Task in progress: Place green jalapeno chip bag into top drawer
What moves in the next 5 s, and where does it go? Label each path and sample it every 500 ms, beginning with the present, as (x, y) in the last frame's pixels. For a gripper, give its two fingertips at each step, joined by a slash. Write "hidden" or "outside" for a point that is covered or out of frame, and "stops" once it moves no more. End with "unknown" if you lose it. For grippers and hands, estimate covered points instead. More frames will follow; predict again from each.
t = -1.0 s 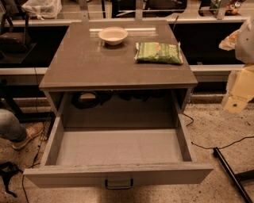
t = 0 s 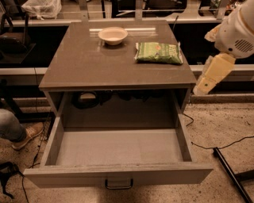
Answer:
green jalapeno chip bag: (159, 53) (159, 53) (159, 53) (159, 53) (159, 53) (159, 53) (159, 53) (160, 53) (161, 51) (164, 48) (169, 45)
robot gripper with yellow fingers: (198, 94)/(197, 84) (175, 81)/(175, 73) (153, 73)/(154, 65) (145, 69)/(146, 59) (144, 68)/(146, 58) (146, 64)/(147, 51) (144, 62)/(146, 47) (143, 60)/(145, 45) (144, 56)/(147, 45) (152, 49)/(153, 43) (162, 37)/(162, 33)

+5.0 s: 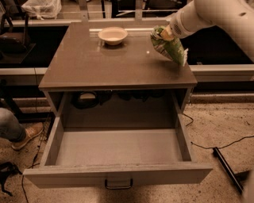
green jalapeno chip bag: (169, 45) (177, 49) (177, 57) (177, 67) (177, 88) (178, 110) (177, 118) (151, 126) (123, 134) (112, 131) (106, 129)
robot gripper with yellow fingers: (162, 37)/(162, 33) (170, 39)/(170, 34) (169, 46)/(169, 42) (169, 57)/(169, 52) (168, 79)/(168, 74) (167, 101)/(167, 95) (165, 109)/(165, 103) (140, 118)/(140, 112) (113, 126)/(113, 121) (101, 123)/(102, 118) (97, 121)/(98, 116)

